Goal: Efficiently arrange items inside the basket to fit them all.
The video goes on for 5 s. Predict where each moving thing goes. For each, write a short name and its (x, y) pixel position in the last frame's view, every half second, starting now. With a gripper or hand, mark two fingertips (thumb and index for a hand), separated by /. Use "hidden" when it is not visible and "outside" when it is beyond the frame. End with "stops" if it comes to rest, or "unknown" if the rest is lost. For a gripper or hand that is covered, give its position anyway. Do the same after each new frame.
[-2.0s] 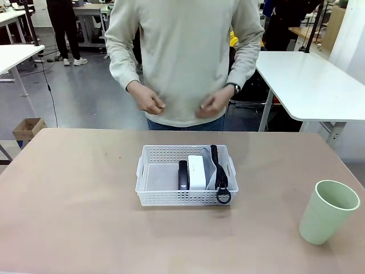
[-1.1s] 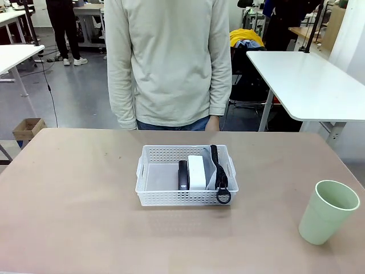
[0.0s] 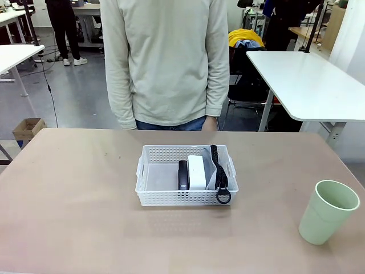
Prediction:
hand on the left: (136, 143)/(133, 151) (134, 140)/(131, 148) (136, 141)/(133, 149) (144, 141)/(141, 149) (157, 138)/(153, 146) (161, 136)/(158, 144) (162, 137)/(159, 145) (163, 138)/(159, 146) (163, 140)/(159, 148) stops
hand on the right: (202, 136)/(205, 144) (198, 136)/(200, 144) (200, 137)/(202, 145) (214, 138)/(216, 146) (220, 138)/(223, 146) (220, 136)/(222, 144) (219, 136)/(221, 144) (223, 138)/(225, 146) (225, 139)/(228, 147) stops
robot's right gripper: outside outside outside (352, 192)/outside (332, 193)/(348, 219) (319, 204)/(338, 230) (321, 205)/(339, 230) (320, 205)/(338, 231) (312, 210)/(332, 235) (305, 212)/(327, 237) (302, 201)/(324, 225)

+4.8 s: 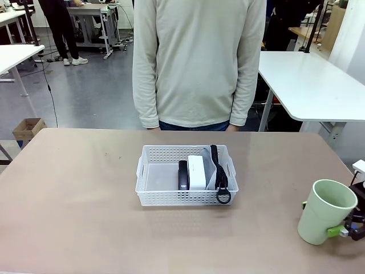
light green plastic cup: (326, 211) (326, 208) (326, 206) (327, 196) (293, 150) (289, 140) (269, 128) (236, 129) (200, 142) (185, 144) (172, 148)
robot's right gripper: (303, 207)/(326, 231) (302, 201)/(318, 219) (303, 201)/(316, 214) (306, 187)/(331, 206) (280, 136)/(289, 144) (275, 138)/(282, 145) (265, 132)/(271, 138) (216, 134)/(206, 137) (200, 146)/(186, 151) (189, 147)/(166, 148) (186, 156)/(161, 151)

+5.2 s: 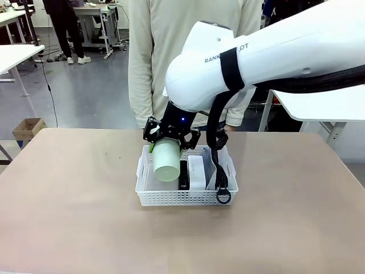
light green plastic cup: (167, 151) (165, 154) (162, 159) (160, 168) (161, 172) (161, 172) (161, 173) (161, 173) (162, 173) stops
robot's right gripper: (178, 157)/(152, 152) (177, 160)/(152, 155) (172, 165)/(148, 160) (172, 175)/(148, 171) (173, 177)/(149, 173) (175, 176)/(148, 172) (174, 175)/(148, 171) (185, 149)/(157, 142) (257, 118)/(246, 88) (330, 154)/(340, 122) (331, 160)/(340, 131)

